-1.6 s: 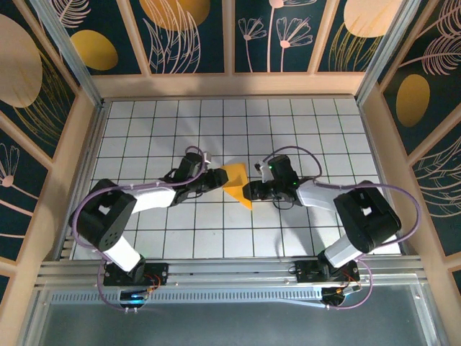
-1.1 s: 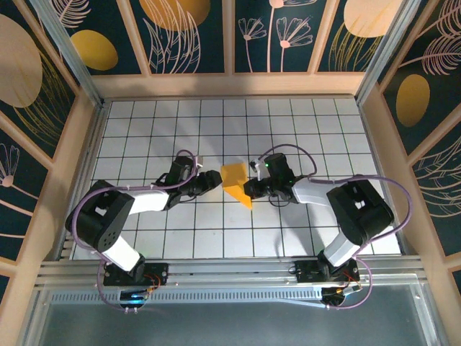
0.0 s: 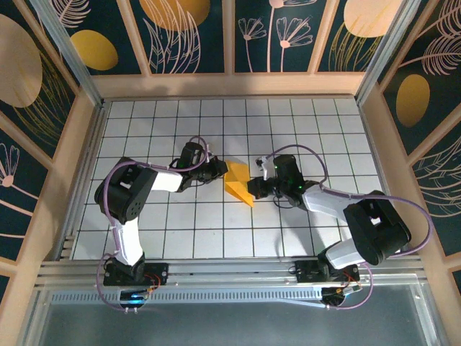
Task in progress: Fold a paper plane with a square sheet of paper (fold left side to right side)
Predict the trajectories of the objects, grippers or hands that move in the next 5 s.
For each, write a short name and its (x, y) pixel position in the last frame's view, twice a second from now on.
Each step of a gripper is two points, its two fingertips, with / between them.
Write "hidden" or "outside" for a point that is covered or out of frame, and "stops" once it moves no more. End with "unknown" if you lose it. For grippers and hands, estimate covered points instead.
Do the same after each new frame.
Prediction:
orange folded paper: (238, 182) (236, 185) (233, 187) (232, 187) (231, 188) (231, 189) (231, 191) (232, 192) stops
robot's left gripper: (228, 169)/(228, 169) (224, 171)/(224, 171) (223, 172)/(223, 172) (223, 173)/(223, 173) (222, 173)/(222, 173) (222, 174)/(222, 174) (219, 174)/(222, 172) (202, 169)/(207, 166) (204, 184)/(209, 181) (216, 192)/(221, 189) (222, 195)/(229, 191)
robot's right gripper: (246, 186)/(246, 186) (249, 174)/(258, 173) (232, 203)/(243, 199) (231, 203)/(241, 198) (235, 203)/(241, 200) (233, 203)/(238, 200) (238, 204)/(238, 203) (243, 204)/(244, 204) (243, 207)/(243, 207) stops

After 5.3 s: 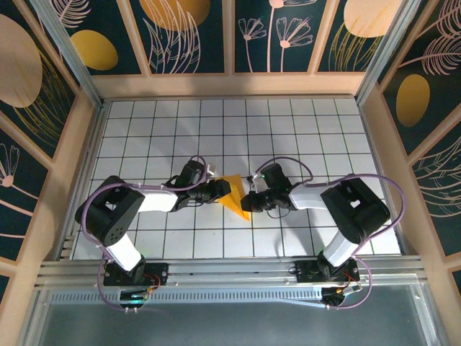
robot's right gripper: (240, 207)/(240, 207) (240, 207)/(240, 207) (240, 207)/(240, 207) (238, 200)/(245, 200) (245, 190)/(255, 191) (234, 192)/(243, 192) (236, 193)/(242, 193) (239, 195)/(240, 195) stops

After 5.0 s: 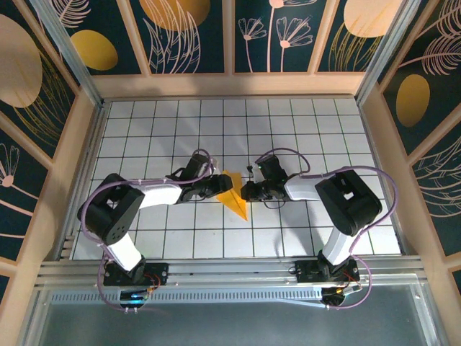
robot's left gripper: (222, 189)/(231, 185) (232, 186)/(233, 185) stops
robot's right gripper: (241, 196)/(242, 196) (242, 196)/(242, 196) (241, 196)/(242, 196) (241, 196)/(242, 196) (241, 194)/(244, 194) (245, 190)/(245, 190) (238, 208)/(238, 208) (241, 214)/(241, 214) (242, 214)/(242, 214) stops

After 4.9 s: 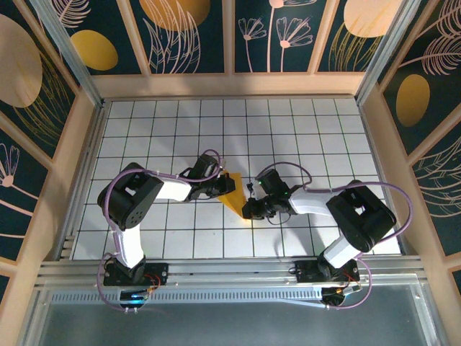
robot's left gripper: (234, 187)/(234, 187) (234, 187)/(234, 187) (234, 187)/(234, 187) (234, 187)/(234, 187) (234, 187)/(234, 187) (233, 187)/(234, 187) (232, 188)/(232, 188) (235, 194)/(236, 194) (234, 193)/(234, 193) (229, 186)/(229, 186) (228, 177)/(228, 177)
robot's right gripper: (243, 216)/(243, 216) (246, 221)/(246, 221) (243, 207)/(243, 207) (239, 202)/(239, 202) (241, 204)/(242, 204) (241, 205)/(241, 205) (240, 204)/(241, 204) (240, 204)/(240, 204) (240, 203)/(240, 203) (240, 202)/(240, 202) (238, 199)/(238, 199)

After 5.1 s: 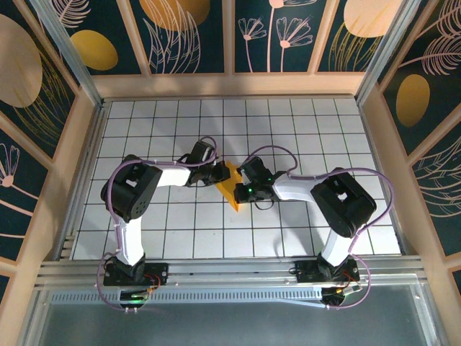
robot's left gripper: (228, 175)/(228, 175) (218, 170)/(218, 170) (231, 177)/(232, 177) (226, 173)/(227, 173) (223, 169)/(223, 169) (214, 160)/(214, 160) (209, 166)/(209, 166) (235, 181)/(236, 181) stops

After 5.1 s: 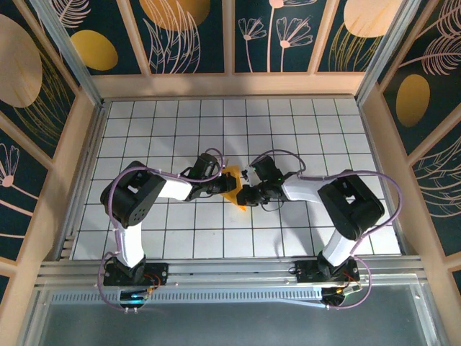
orange folded paper: (231, 185) (231, 185) (231, 185) (231, 185) (231, 185) (231, 185) (231, 185) (230, 185) (230, 182) (237, 167) (244, 153)
robot's left gripper: (235, 184)/(236, 184) (235, 184)/(235, 184) (235, 184)/(235, 184) (235, 184)/(235, 184) (235, 183)/(235, 183) (235, 183)/(235, 183) (234, 183)/(235, 183) (233, 182)/(236, 181) (212, 162)/(221, 161) (193, 173)/(204, 171) (199, 165)/(214, 162)
robot's right gripper: (237, 203)/(237, 203) (238, 204)/(238, 204) (241, 209)/(242, 209) (245, 209)/(245, 209) (237, 201)/(237, 201) (235, 197)/(235, 197) (239, 203)/(240, 203) (245, 208)/(248, 208) (235, 186)/(245, 185) (232, 185)/(237, 185) (249, 160)/(249, 160)

